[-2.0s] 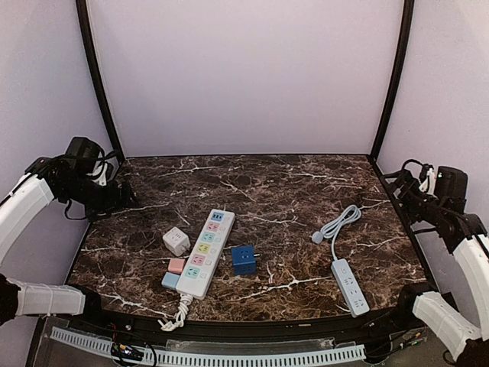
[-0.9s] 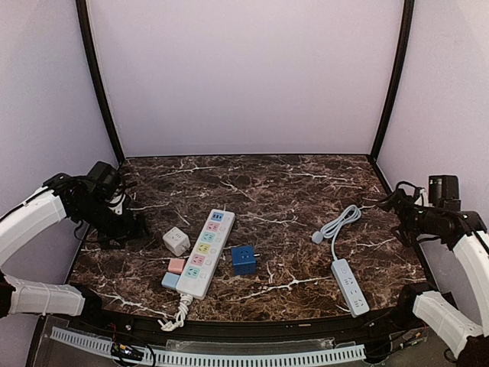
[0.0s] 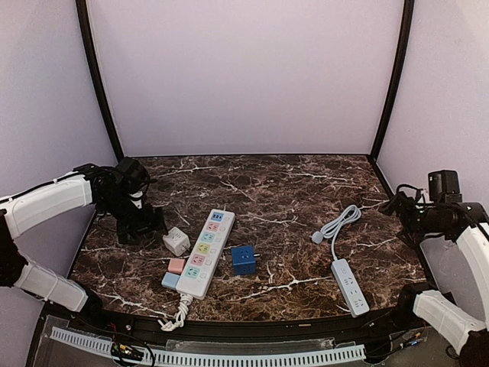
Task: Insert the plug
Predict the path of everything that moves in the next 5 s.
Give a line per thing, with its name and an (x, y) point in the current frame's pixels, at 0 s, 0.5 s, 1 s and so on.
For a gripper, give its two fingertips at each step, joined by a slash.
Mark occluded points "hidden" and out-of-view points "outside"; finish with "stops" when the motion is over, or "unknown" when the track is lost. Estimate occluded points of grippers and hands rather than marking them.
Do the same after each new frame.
white cube plug adapter: (176, 241) (176, 241) (176, 241) (176, 241) (176, 241) (176, 242) (175, 235) (173, 230) (170, 227) (168, 223) (165, 219)
robot's left gripper: (140, 242)/(167, 233) (146, 243)/(173, 228) (160, 241)/(185, 225) (161, 238)/(186, 225) (161, 242)/(182, 228) (167, 243)/(181, 232) (166, 240)/(179, 228) (165, 232)/(177, 218) (161, 227)/(172, 210) (159, 228)/(171, 211) (161, 225)/(170, 205)
robot's right gripper: (380, 209)/(398, 234) (375, 214)/(393, 239) (374, 215)/(392, 239) (377, 214)/(394, 240) (379, 212)/(396, 238) (378, 211)/(396, 237) (381, 196)/(398, 219) (336, 176)/(362, 188) (241, 200)/(273, 182) (174, 245)/(195, 207) (162, 241)/(181, 203)

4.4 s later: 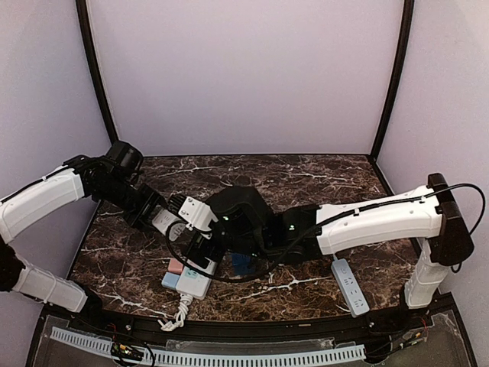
white cube plug adapter: (168, 224) (166, 220) (163, 215) (160, 211) (160, 210) (163, 208) (185, 199) (219, 173) (229, 166) (221, 159) (212, 163)
robot's left gripper: (160, 228)/(171, 211) (160, 225)/(170, 206) (163, 225)/(172, 204) (161, 222)/(168, 201) (160, 222)/(167, 201) (160, 223)/(171, 192) (161, 210)/(171, 173) (175, 178)/(178, 149) (191, 157)/(183, 127) (204, 172)/(196, 142) (210, 171)/(202, 141)
robot's right gripper: (179, 244)/(200, 207) (162, 242)/(182, 204) (162, 241)/(180, 206) (162, 227)/(176, 203) (163, 226)/(174, 205) (164, 224)/(175, 204) (182, 215)/(196, 195) (225, 173)/(242, 158) (227, 174)/(240, 157) (220, 169)/(232, 149) (212, 174)/(223, 152)

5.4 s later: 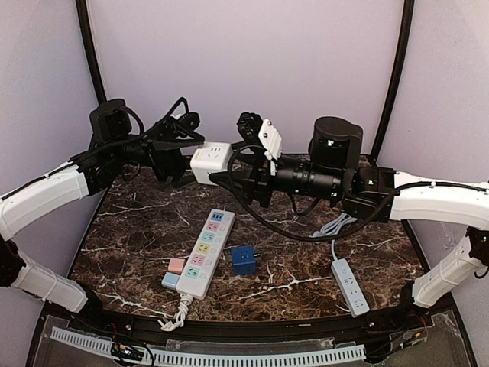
white cube plug adapter: (212, 163) (209, 160) (210, 160) (213, 160) (217, 165) (217, 174) (206, 181) (200, 188) (197, 197) (204, 208) (206, 213)
robot's left gripper: (210, 173)/(202, 142) (210, 177)/(204, 150) (210, 173)/(204, 151) (212, 171)/(208, 150) (216, 179)/(215, 160) (212, 185)/(217, 170) (195, 187)/(209, 178) (180, 193)/(198, 191) (188, 197)/(205, 199) (195, 207)/(212, 210) (198, 211)/(214, 213)
robot's right gripper: (212, 174)/(223, 151) (209, 172)/(220, 149) (208, 169)/(219, 147) (228, 181)/(251, 148) (266, 186)/(294, 166) (277, 197)/(308, 182) (286, 209)/(316, 193) (299, 220)/(328, 204) (303, 224)/(332, 210) (301, 232)/(331, 216) (305, 233)/(335, 217)

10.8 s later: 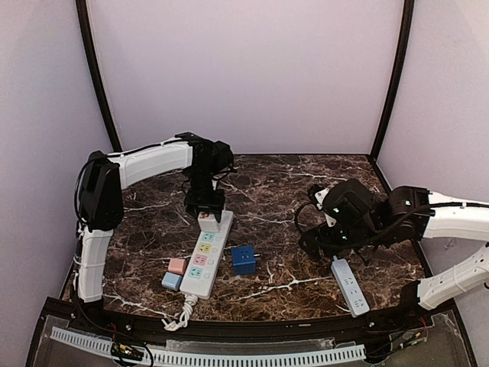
robot's left gripper: (201, 221)/(219, 222) (200, 221)/(218, 222) (200, 220)/(217, 222) (200, 222)/(217, 224) (200, 222)/(217, 225) (200, 220)/(218, 223) (192, 217)/(222, 221) (188, 196)/(220, 198) (172, 204)/(205, 208) (161, 209)/(195, 213) (159, 215)/(191, 220)
robot's right gripper: (300, 243)/(331, 227) (300, 242)/(331, 226) (299, 242)/(330, 226) (300, 241)/(331, 226) (302, 240)/(333, 226) (304, 237)/(335, 224) (315, 232)/(345, 220) (318, 230)/(348, 217) (305, 236)/(327, 211) (285, 268)/(292, 229) (277, 279)/(274, 239)

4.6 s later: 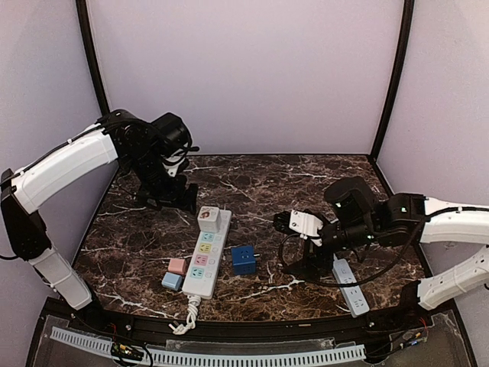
blue cube plug adapter: (244, 259) (244, 259) (244, 259) (244, 259) (244, 259) (244, 259) (244, 259) (245, 253) (256, 237) (266, 225) (277, 212)
robot's left gripper: (161, 209)/(194, 213) (158, 217)/(190, 222) (156, 227)/(186, 233) (150, 235)/(180, 239) (152, 235)/(181, 240) (151, 234)/(179, 238) (150, 233)/(178, 237) (153, 226)/(179, 230) (160, 208)/(183, 210) (172, 191)/(190, 197) (200, 174)/(207, 197)
robot's right gripper: (283, 271)/(289, 233) (276, 281)/(272, 242) (266, 285)/(259, 249) (257, 275)/(251, 240) (246, 270)/(241, 237) (241, 271)/(237, 243) (239, 266)/(238, 248) (240, 256)/(241, 238) (251, 238)/(255, 221) (267, 222)/(273, 215) (280, 202)/(281, 205)

